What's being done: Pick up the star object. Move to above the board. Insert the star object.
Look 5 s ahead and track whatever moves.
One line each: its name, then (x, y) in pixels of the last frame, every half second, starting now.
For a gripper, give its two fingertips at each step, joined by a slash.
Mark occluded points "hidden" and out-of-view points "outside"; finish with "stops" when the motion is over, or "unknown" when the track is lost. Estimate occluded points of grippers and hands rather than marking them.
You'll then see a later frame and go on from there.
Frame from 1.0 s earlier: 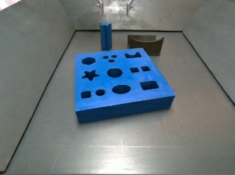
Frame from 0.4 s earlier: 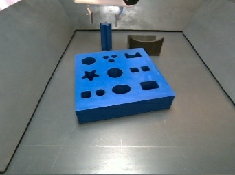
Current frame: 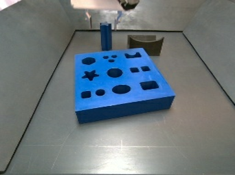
blue star peg: (106, 37) (103, 36) (102, 36) (102, 35) (103, 31) (107, 22) (110, 12) (111, 1) (107, 5) (101, 15) (97, 26)
gripper: (115, 29)/(93, 28) (110, 35)/(97, 35) (108, 34)/(98, 34) (107, 34)/(97, 34) (111, 32)/(101, 31) (116, 27)/(104, 26) outside outside outside (111, 5)/(92, 5) (109, 15)/(92, 15)

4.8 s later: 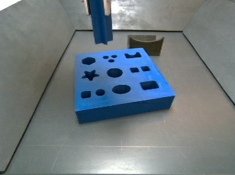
blue star peg: (101, 20) (91, 34) (87, 48) (87, 53) (88, 53) (87, 55) (87, 57) (85, 59) (84, 60) (84, 62) (86, 66)
gripper: (109, 15)/(92, 15) (97, 33)/(81, 33) (91, 45)/(76, 46) (95, 51)/(80, 53) (95, 49)/(80, 50) (94, 57)/(80, 57) (92, 58)/(78, 57) (93, 61)/(79, 59) (89, 58)/(76, 57) (89, 60)/(76, 57) (92, 67)/(80, 63)

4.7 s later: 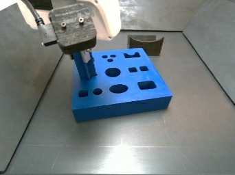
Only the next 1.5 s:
blue star peg: (84, 63) (87, 68) (90, 73) (94, 77)
blue board with shaped holes: (119, 83) (122, 83) (124, 84) (127, 84)
gripper: (89, 61)/(76, 59) (92, 70)/(81, 66) (96, 73)/(84, 69) (99, 77)/(88, 72)

